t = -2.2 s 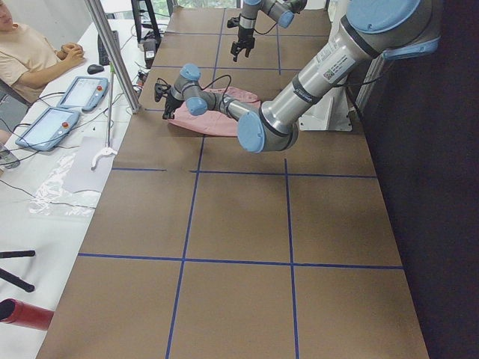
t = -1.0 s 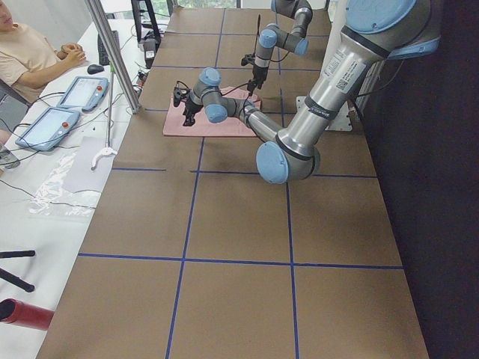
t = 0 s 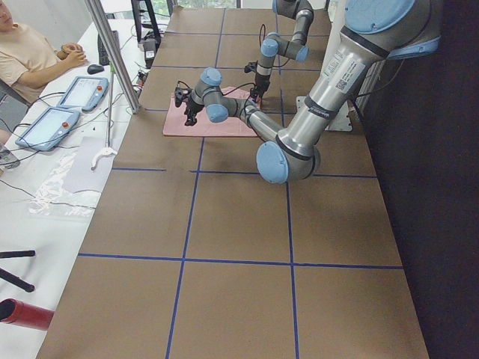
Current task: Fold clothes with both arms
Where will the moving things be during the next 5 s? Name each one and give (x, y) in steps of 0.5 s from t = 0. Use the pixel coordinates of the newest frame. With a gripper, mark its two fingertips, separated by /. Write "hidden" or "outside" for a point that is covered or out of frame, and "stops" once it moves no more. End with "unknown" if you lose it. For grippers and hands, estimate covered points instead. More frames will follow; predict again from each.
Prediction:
pink shirt: (213, 113) (215, 112) (218, 111) (221, 111) (222, 110) stops
robot's left gripper: (186, 125)/(186, 115) (187, 126)/(187, 116) (200, 122)/(199, 112) (247, 115)/(243, 106) (269, 126)/(264, 118) (273, 130)/(268, 122) (276, 130)/(271, 122) (274, 130)/(270, 124) (272, 131)/(268, 125) (272, 130)/(269, 126) (271, 125)/(271, 125)
robot's right gripper: (254, 103)/(260, 100) (257, 102)/(258, 102) (258, 98)/(258, 98) (261, 94)/(262, 94) stops

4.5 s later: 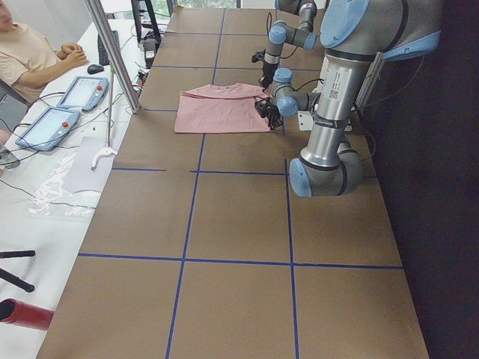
pink shirt: (223, 110) (225, 108) (225, 107) (217, 108) (211, 109) (208, 108) stops
robot's left gripper: (272, 130)/(269, 126) (271, 124)/(271, 124) (267, 112)/(267, 111) (228, 107)/(228, 107) (205, 115)/(205, 115) (195, 116)/(195, 116) (175, 125)/(175, 124) (169, 133)/(169, 126) (170, 155)/(172, 148) (157, 198)/(163, 190) (162, 233)/(168, 222)
robot's right gripper: (265, 93)/(265, 93) (265, 93)/(265, 93) (265, 82)/(265, 82) (231, 76)/(232, 76) (207, 79)/(207, 79) (197, 83)/(198, 83) (184, 89)/(188, 89) (175, 77)/(188, 75) (190, 51)/(197, 46) (207, 20)/(210, 15) (220, 12)/(221, 6)

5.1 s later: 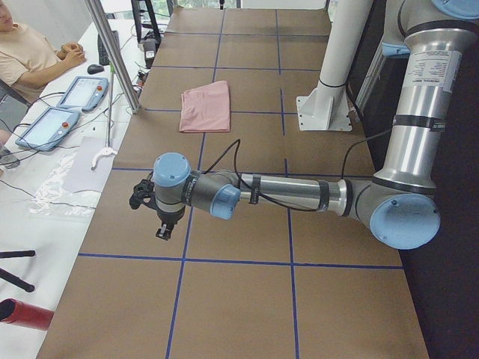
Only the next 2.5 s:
robot's left gripper: (168, 236)/(174, 224) (200, 248)/(207, 223) (206, 246)/(212, 221) (203, 243)/(210, 218) (205, 247)/(211, 221) (207, 249)/(212, 223)
robot's right gripper: (222, 12)/(223, 6) (227, 12)/(228, 7) (229, 12)/(231, 7) (232, 11)/(233, 5) stops

